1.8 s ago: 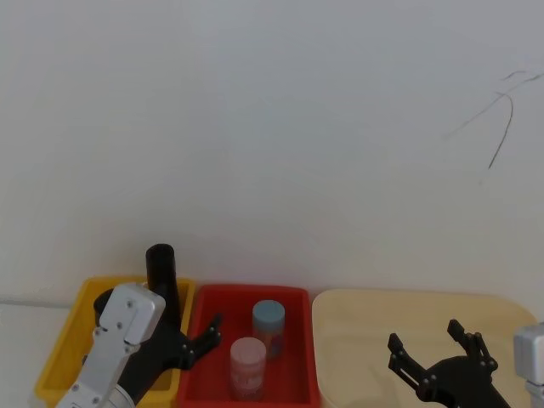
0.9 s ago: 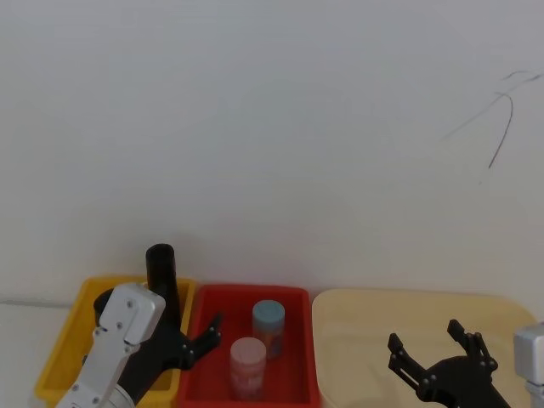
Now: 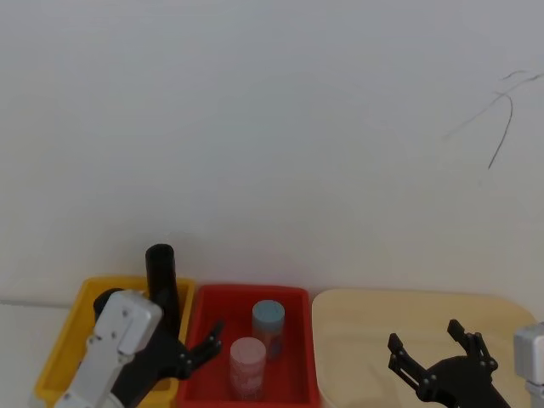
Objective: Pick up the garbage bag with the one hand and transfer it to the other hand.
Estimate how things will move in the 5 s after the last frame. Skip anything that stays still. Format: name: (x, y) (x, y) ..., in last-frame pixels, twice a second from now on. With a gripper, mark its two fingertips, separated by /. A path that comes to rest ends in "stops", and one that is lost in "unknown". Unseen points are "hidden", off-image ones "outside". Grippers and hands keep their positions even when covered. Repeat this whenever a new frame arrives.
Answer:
black garbage bag roll: (118, 342) (118, 342) (118, 342) (118, 342) (118, 342) (118, 342) (119, 341) (123, 341) (128, 340) (133, 332) (152, 279)
robot's left gripper: (167, 293)/(218, 326) (113, 320)/(164, 355) (78, 328)/(127, 362) (70, 326)/(118, 355) (80, 322)/(127, 349) (97, 312)/(142, 337) (114, 307)/(158, 332) (122, 306)/(162, 329) (132, 310)/(155, 323) (138, 305)/(157, 317) (147, 257)/(166, 269)

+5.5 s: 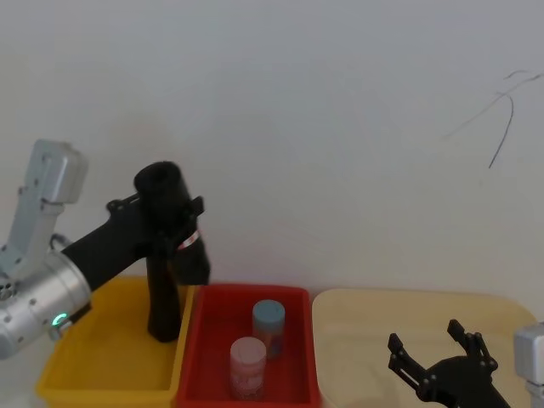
black garbage bag roll: (173, 223) (235, 241) (281, 258) (290, 265) (310, 279) (321, 283) (324, 278) (322, 278) (325, 284) (330, 285) (331, 283)
robot's left gripper: (180, 188)/(201, 201) (257, 201)/(277, 214) (292, 223)/(311, 238) (300, 230)/(319, 245) (321, 245)/(340, 260) (334, 247)/(353, 262) (340, 240)/(359, 256) (338, 239)/(357, 255) (343, 250)/(361, 267) (349, 248)/(368, 266) (351, 247)/(370, 264)
robot's right gripper: (391, 337)/(448, 322) (391, 337)/(448, 322) (393, 336)/(450, 321) (378, 335)/(432, 314) (332, 333)/(381, 304) (300, 334)/(347, 299) (288, 334)/(334, 297) (287, 331)/(333, 295) (288, 323)/(333, 288) (280, 325)/(325, 291) (282, 321)/(315, 296)

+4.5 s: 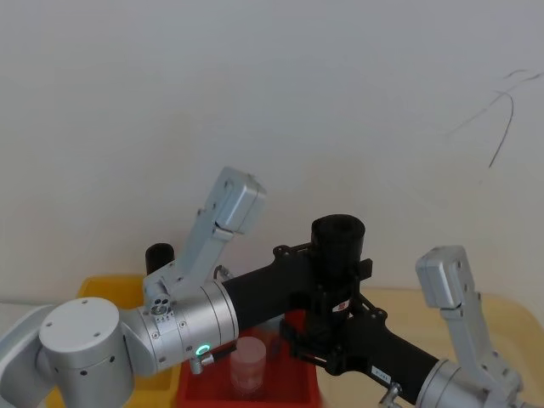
black garbage bag roll: (330, 285) (331, 283) (332, 283) (345, 274) (369, 279) (392, 285) (408, 296) (385, 344) (378, 363) (373, 366) (374, 366)
robot's left gripper: (349, 248)/(368, 266) (351, 247)/(370, 264) (351, 246)/(372, 264) (342, 238)/(382, 273) (327, 235)/(369, 272) (291, 225)/(333, 257) (244, 213)/(289, 241) (194, 211)/(243, 233) (154, 213)/(206, 231) (144, 219)/(197, 237) (135, 253)/(185, 272)
robot's right gripper: (280, 325)/(325, 291) (282, 321)/(315, 296) (285, 318)/(310, 300) (299, 305)/(322, 289) (324, 294)/(348, 282) (348, 304)/(371, 295) (368, 319)/(392, 314) (375, 325)/(403, 319) (370, 329)/(414, 320) (371, 330)/(415, 320) (345, 328)/(389, 315)

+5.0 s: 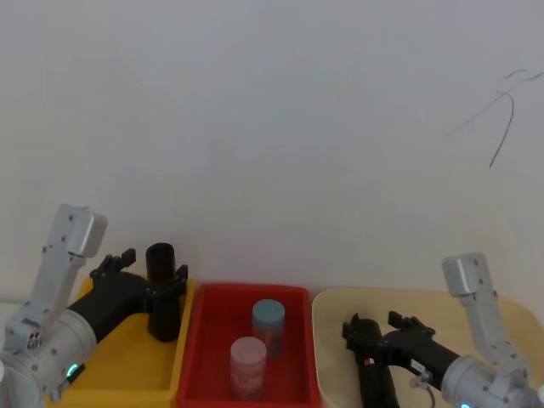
pink-lidded jar: (247, 368) (247, 368) (247, 368) (247, 368) (247, 368) (247, 368) (247, 368) (246, 368) (242, 370) (241, 370) (254, 343)
robot's left gripper: (135, 253)/(185, 272) (128, 267)/(177, 285) (126, 271)/(175, 289) stops
robot's right gripper: (345, 328)/(389, 315) (302, 329)/(343, 311) (267, 341)/(306, 318) (259, 346)/(296, 322) (248, 353)/(284, 327) (237, 364)/(272, 336) (228, 366)/(262, 339) (220, 370)/(254, 343) (221, 368)/(245, 349) (221, 368)/(244, 350) (234, 339)/(258, 322)

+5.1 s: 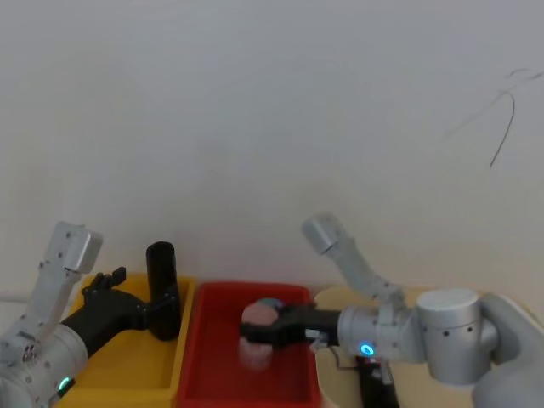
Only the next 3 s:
pink-lidded jar: (258, 336) (308, 286) (380, 278) (413, 332) (432, 347) stops
robot's left gripper: (125, 272)/(174, 290) (125, 272)/(174, 290) (125, 272)/(174, 290) (125, 272)/(174, 290) (125, 272)/(174, 290) (140, 264)/(188, 283) (182, 250)/(227, 270)
robot's right gripper: (239, 329)/(264, 313) (292, 273)/(319, 260) (364, 259)/(394, 249) (405, 282)/(438, 275) (411, 294)/(457, 285) (406, 287)/(452, 277) (380, 276)/(428, 264)

